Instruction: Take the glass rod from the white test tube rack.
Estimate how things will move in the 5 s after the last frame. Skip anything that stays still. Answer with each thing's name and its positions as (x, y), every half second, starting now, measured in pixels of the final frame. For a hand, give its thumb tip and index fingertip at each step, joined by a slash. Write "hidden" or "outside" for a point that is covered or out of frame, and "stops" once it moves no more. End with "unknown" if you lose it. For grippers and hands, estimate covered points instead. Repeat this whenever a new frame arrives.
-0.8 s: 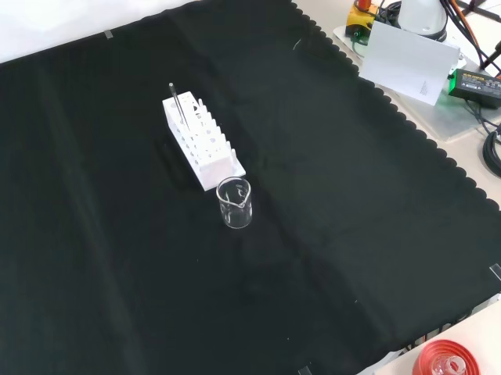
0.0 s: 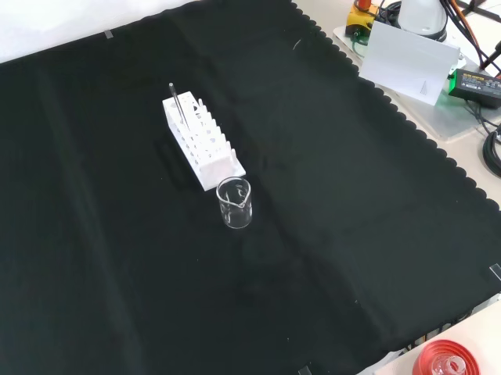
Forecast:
white and black robot hand: outside outside outside outside outside outside outside outside (187, 18)/(129, 15) (186, 36)/(131, 36) (186, 54)/(134, 58)

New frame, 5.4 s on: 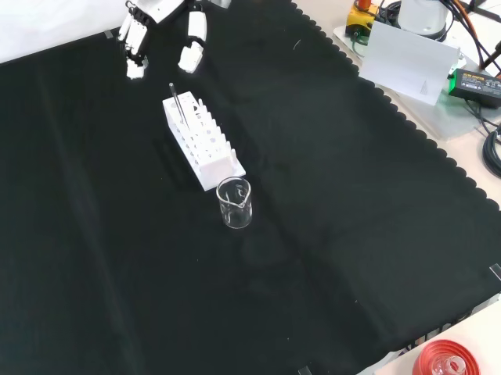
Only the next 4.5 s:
glass rod: (185, 119) (185, 119) (185, 119) (185, 119) (185, 119) (185, 119) (185, 119) (186, 118) (185, 106) (183, 91)
white and black robot hand: (186, 69)/(135, 76) (195, 77)/(146, 85) (200, 84)/(154, 95) (199, 90)/(159, 102) (192, 94)/(162, 106) (192, 97)/(166, 107) (190, 99)/(172, 106) (185, 97)/(176, 104) (184, 84)/(176, 91) (185, 66)/(175, 72)

